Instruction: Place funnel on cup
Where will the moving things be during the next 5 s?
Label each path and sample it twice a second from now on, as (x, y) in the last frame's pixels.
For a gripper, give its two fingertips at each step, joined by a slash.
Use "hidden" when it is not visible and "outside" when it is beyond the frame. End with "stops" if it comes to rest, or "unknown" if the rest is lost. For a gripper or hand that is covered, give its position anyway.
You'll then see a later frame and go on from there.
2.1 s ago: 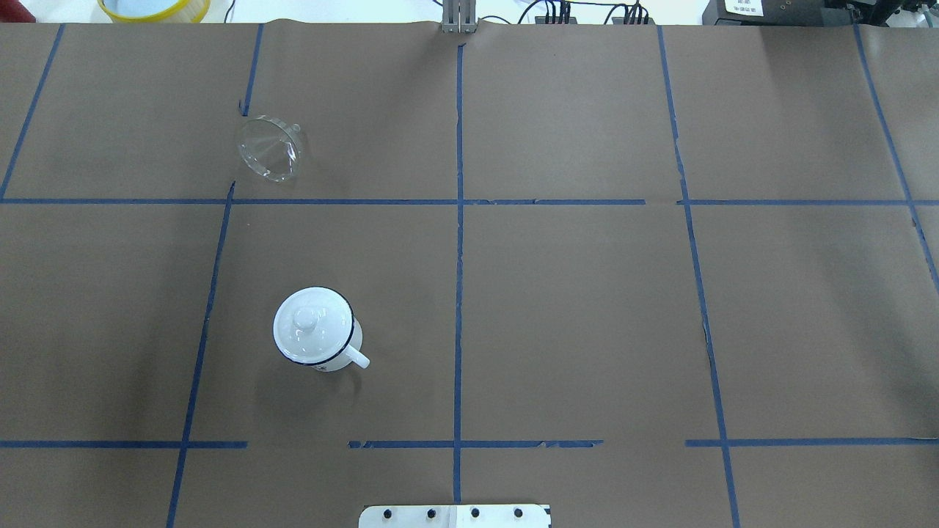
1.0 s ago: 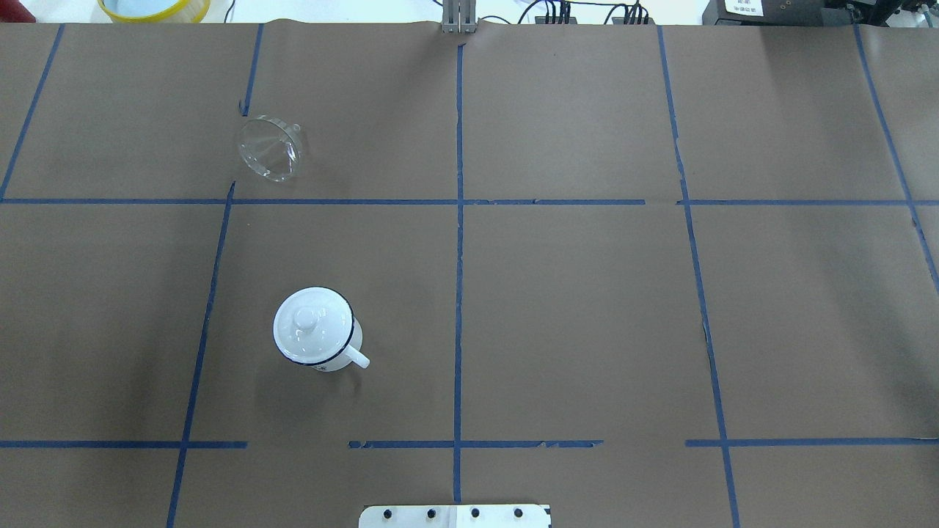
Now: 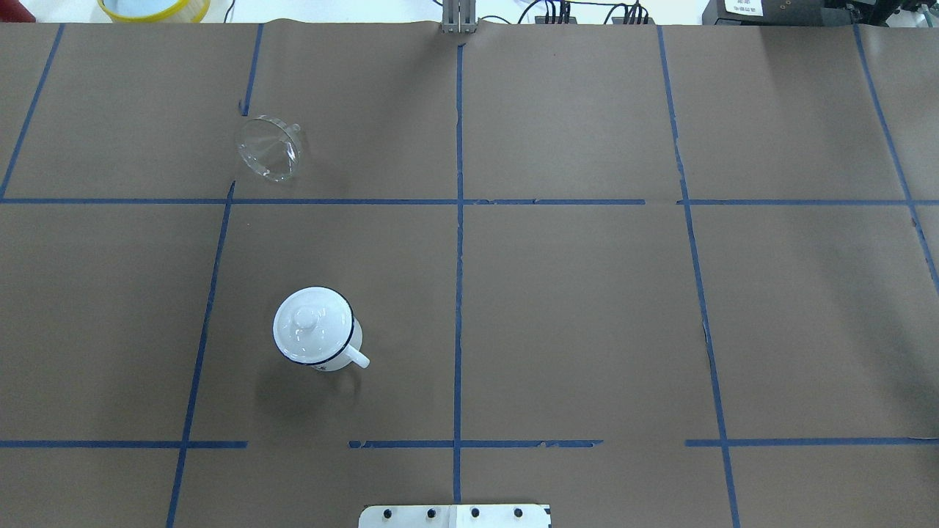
white round lid: (312, 324) (312, 324) (312, 324) (312, 324) (312, 324) (312, 324) (312, 324) (307, 322) (281, 313) (250, 293) (236, 288)
robot's left gripper: outside outside/(0, 139) (117, 218)/(193, 212) (228, 261)/(298, 257) (264, 290)/(329, 287) (275, 314)/(339, 310) (280, 317)/(336, 313) (297, 316)/(320, 315) (272, 311)/(297, 309) (217, 281)/(243, 281) (218, 278)/(242, 280)

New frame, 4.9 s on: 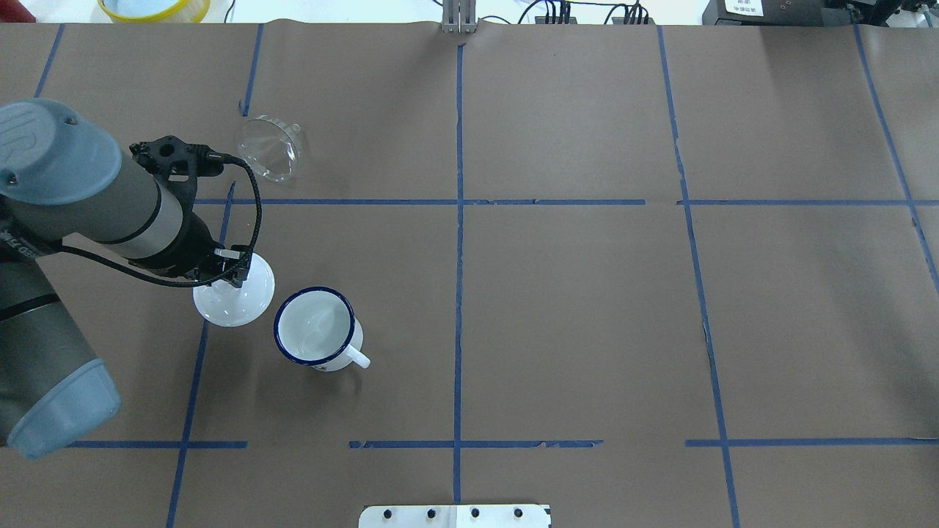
clear glass funnel: (271, 148) (271, 148) (271, 148) (271, 148) (271, 148) (271, 148) (271, 148) (271, 148) (271, 148) (261, 135) (211, 82)
robot's left gripper: (214, 280)/(238, 281) (225, 278)/(247, 280) (224, 278)/(245, 280) (206, 274)/(253, 279) (178, 222)/(237, 220) (208, 166)/(260, 135) (236, 137)/(264, 90) (258, 151)/(284, 106) (266, 146)/(289, 107) (278, 108)/(280, 105) (228, 50)/(229, 47)

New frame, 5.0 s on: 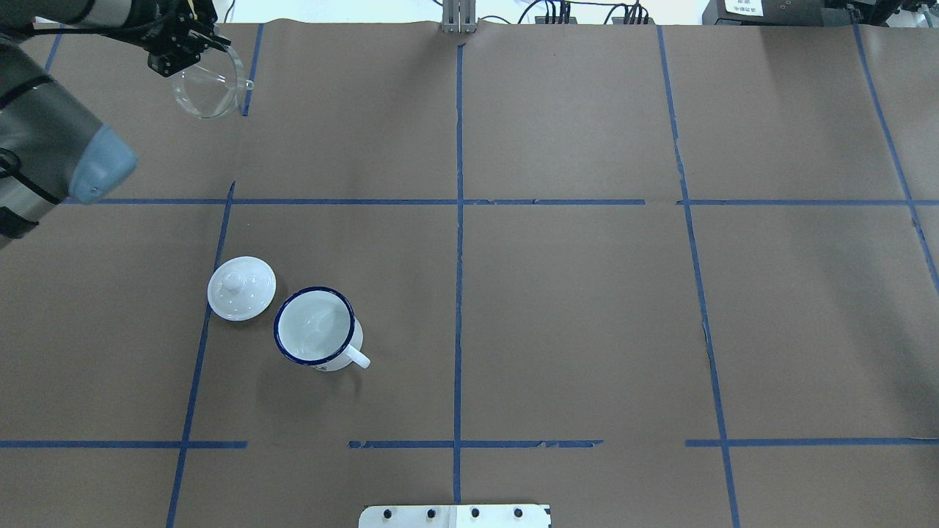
clear glass funnel: (210, 81) (166, 98) (230, 212) (291, 303) (302, 313) (309, 321) stops
robot's left gripper: (226, 49)/(227, 46) (186, 60)/(188, 58) (273, 186)/(276, 184) (333, 279)/(336, 278) (339, 295)/(342, 294) (330, 300)/(338, 297) (304, 301)/(361, 282) (233, 193)/(305, 179) (36, 73)/(116, 81) outside outside

